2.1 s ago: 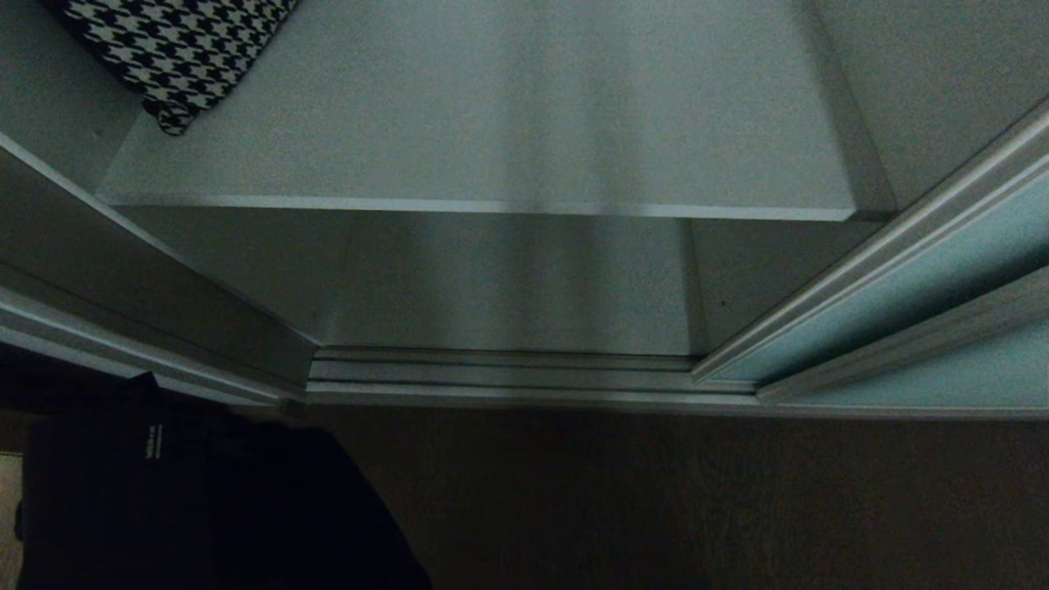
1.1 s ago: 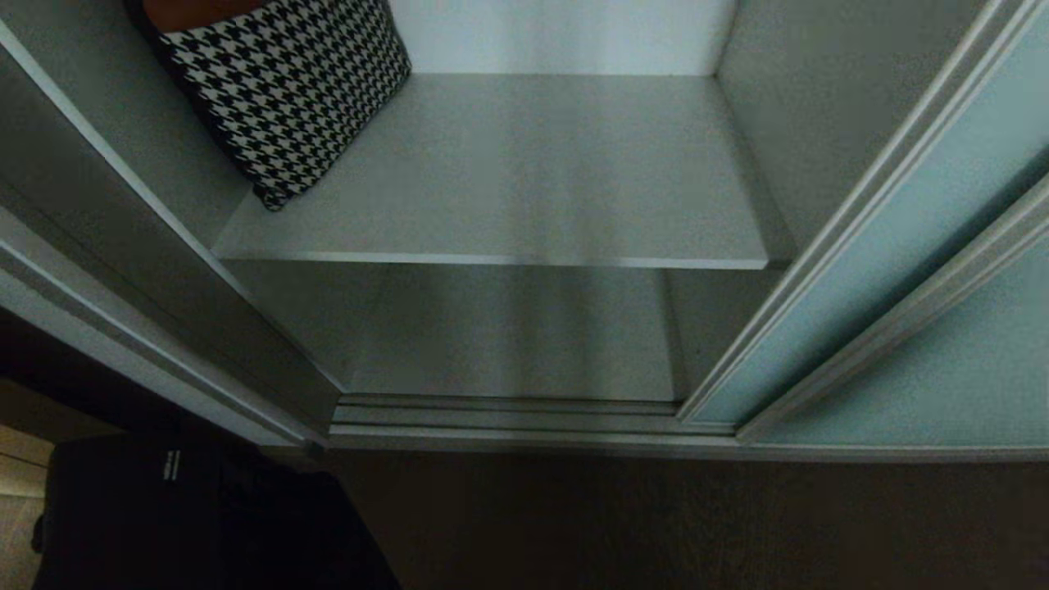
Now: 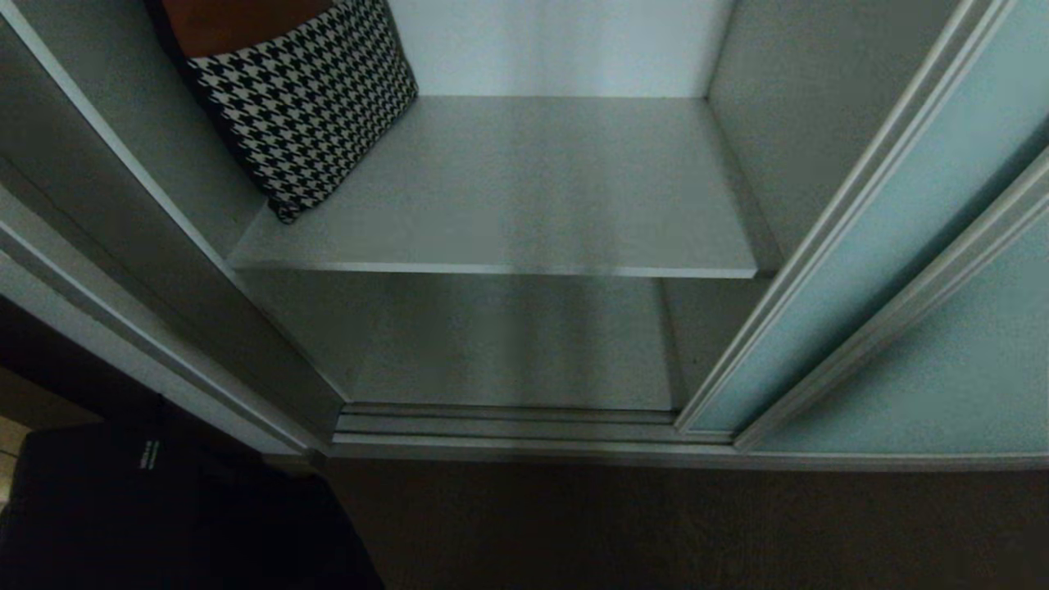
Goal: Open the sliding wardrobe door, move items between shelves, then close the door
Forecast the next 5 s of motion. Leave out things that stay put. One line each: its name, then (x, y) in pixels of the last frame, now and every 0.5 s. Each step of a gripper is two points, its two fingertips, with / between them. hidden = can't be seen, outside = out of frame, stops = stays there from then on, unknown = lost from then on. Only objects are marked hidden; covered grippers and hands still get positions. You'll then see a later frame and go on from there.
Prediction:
black bag with strap: (184, 518) (153, 505) (145, 482) (168, 411) (174, 280) (234, 193) (317, 122) (419, 102) (429, 99) (433, 111) (441, 125)
black robot gripper: outside outside outside outside outside outside outside outside outside (443, 29)/(451, 38) (470, 76)/(478, 84)

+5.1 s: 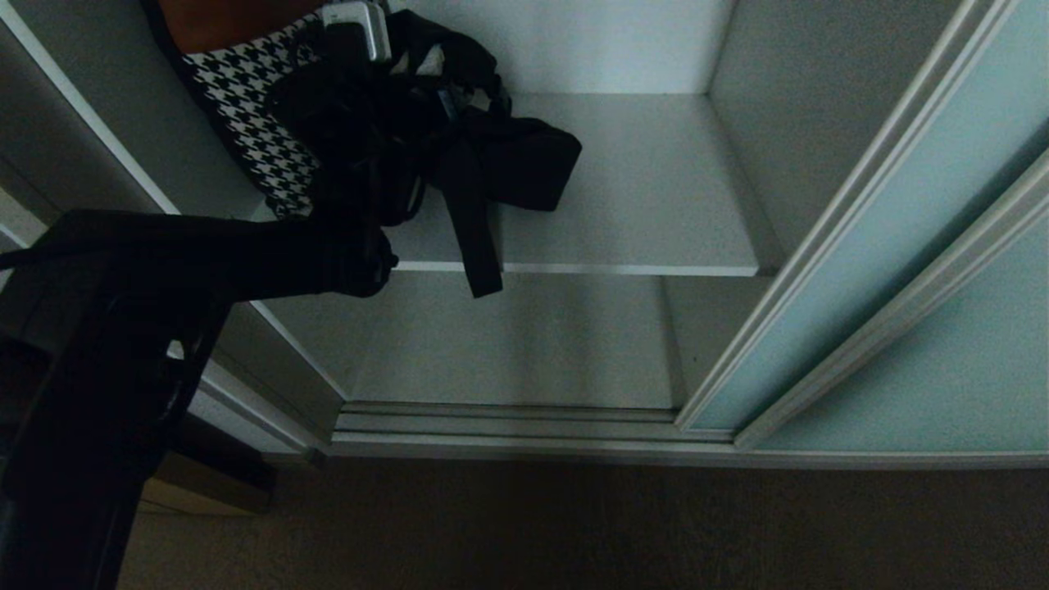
black bag with strap: (443, 128) (444, 137) (446, 145) (444, 154) (444, 161) stops
black robot gripper: (479, 92)/(487, 100) (473, 94)/(482, 100) (471, 100)/(481, 103) (488, 122)/(500, 128) (497, 151)/(506, 159) (494, 174)/(502, 183) (483, 161)/(490, 169) (453, 191)/(457, 201) (426, 277)/(430, 286) (425, 388)/(428, 396) (461, 388)/(465, 396)

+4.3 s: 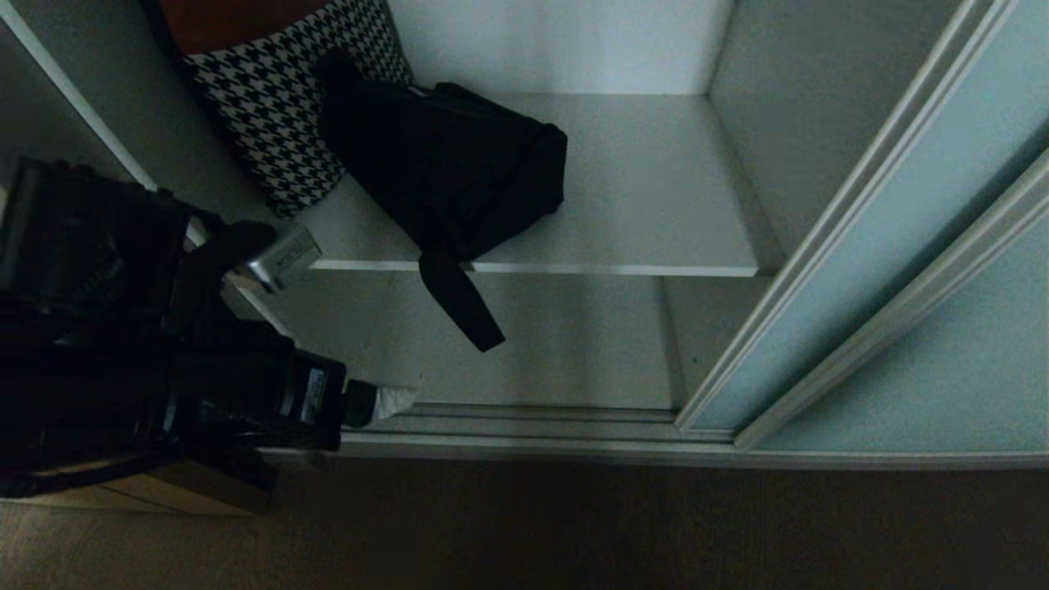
black robot gripper: (413, 388)/(416, 397) (449, 388)/(453, 396) (485, 387)/(489, 395) (503, 378)/(507, 386) (508, 363)/(513, 371) (513, 348)/(519, 356) (513, 337)/(520, 345) (511, 329)/(519, 336) (514, 313)/(522, 320) (517, 288)/(524, 296) (519, 261)/(526, 269)

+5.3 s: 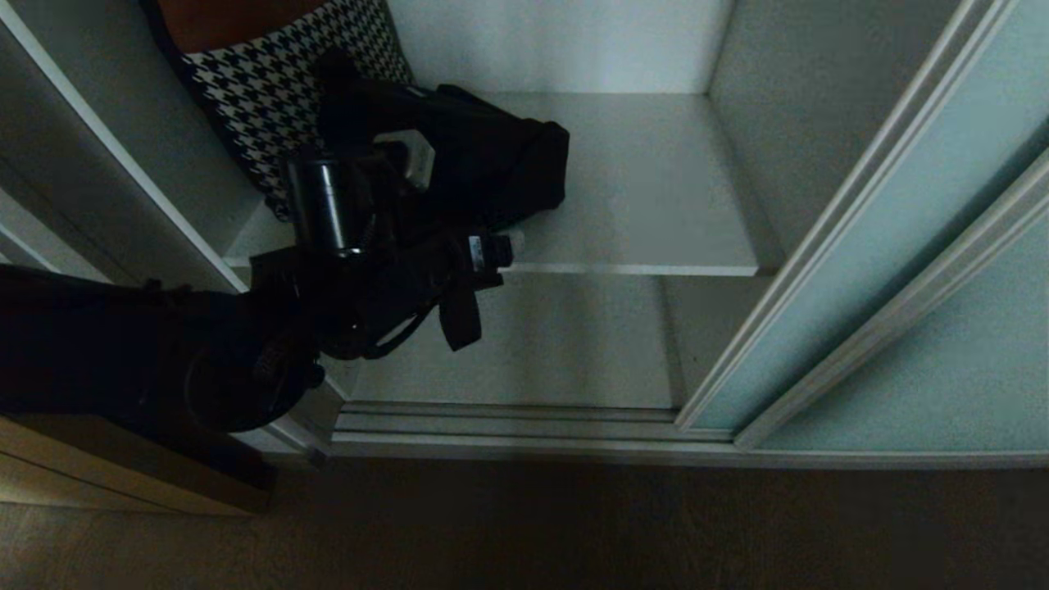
black robot gripper: (518, 231)/(524, 239) (526, 144)/(534, 151) (542, 137)/(550, 144) (543, 175)/(552, 180) (542, 163)/(552, 168) (541, 137)/(551, 142) (532, 121)/(542, 126) (488, 148)/(497, 156) (446, 198)/(454, 206) (430, 233)/(437, 241) (446, 216)/(454, 224)

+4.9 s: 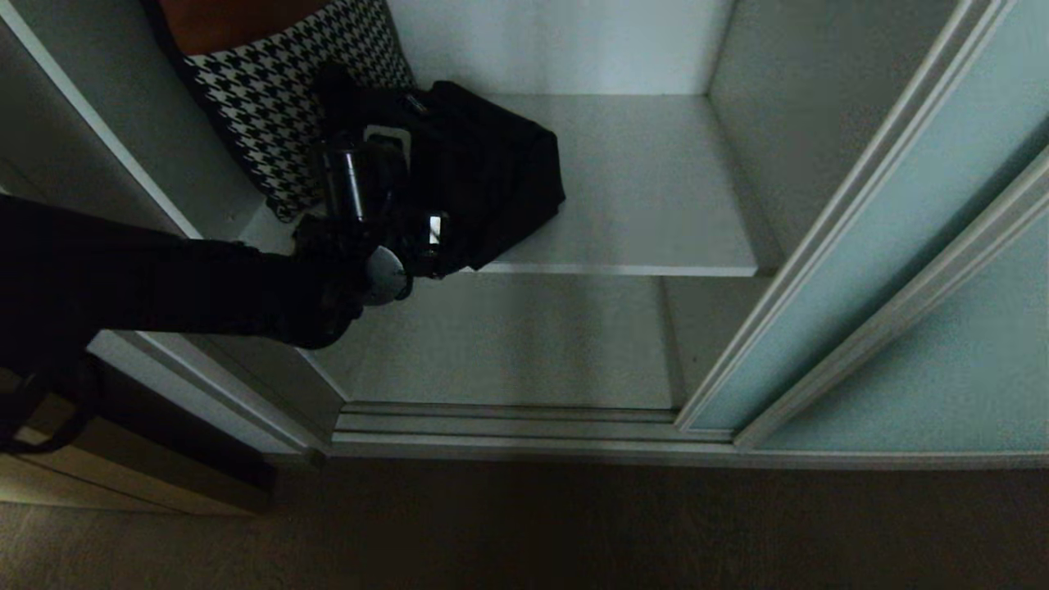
black bag with strap: (441, 169) (447, 163) (452, 158) stops
black robot gripper: (444, 218)/(452, 226) (458, 201)/(466, 209) (472, 171)/(480, 178) (486, 139)/(494, 146) (370, 155)/(377, 164) (222, 184)/(227, 195) outside outside outside outside outside

